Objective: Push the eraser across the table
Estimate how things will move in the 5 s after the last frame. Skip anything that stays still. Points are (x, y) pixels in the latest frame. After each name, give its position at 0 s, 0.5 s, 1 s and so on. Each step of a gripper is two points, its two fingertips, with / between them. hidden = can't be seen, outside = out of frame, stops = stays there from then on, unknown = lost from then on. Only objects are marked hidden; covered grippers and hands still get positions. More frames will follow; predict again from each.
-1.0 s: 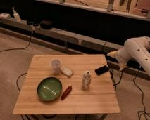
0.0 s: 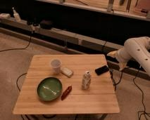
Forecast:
robot's right gripper: (120, 70)/(109, 57) (120, 70)/(109, 57) (120, 70)/(109, 57) (120, 70)/(109, 58) (117, 74)/(113, 69) (112, 71)/(112, 70) (113, 70)/(113, 69) (112, 69)/(112, 69) (114, 68)/(114, 67) (113, 66)/(112, 65) (109, 66)/(109, 65)

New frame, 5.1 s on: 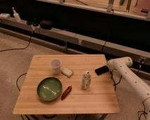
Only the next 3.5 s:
black eraser: (102, 70) (100, 71) (94, 75) (93, 77) (89, 80) (84, 85) (83, 92) (83, 92)
white patterned bottle: (86, 81) (86, 81) (86, 81) (86, 81) (84, 83) (81, 91) (81, 99) (81, 100)
robot's right gripper: (108, 67)/(108, 66) (105, 67)/(104, 67) (99, 70)/(98, 70) (96, 72)/(96, 71) (90, 73)/(90, 72) (84, 78)/(83, 77) (82, 84)/(81, 83) (81, 84)/(80, 83)

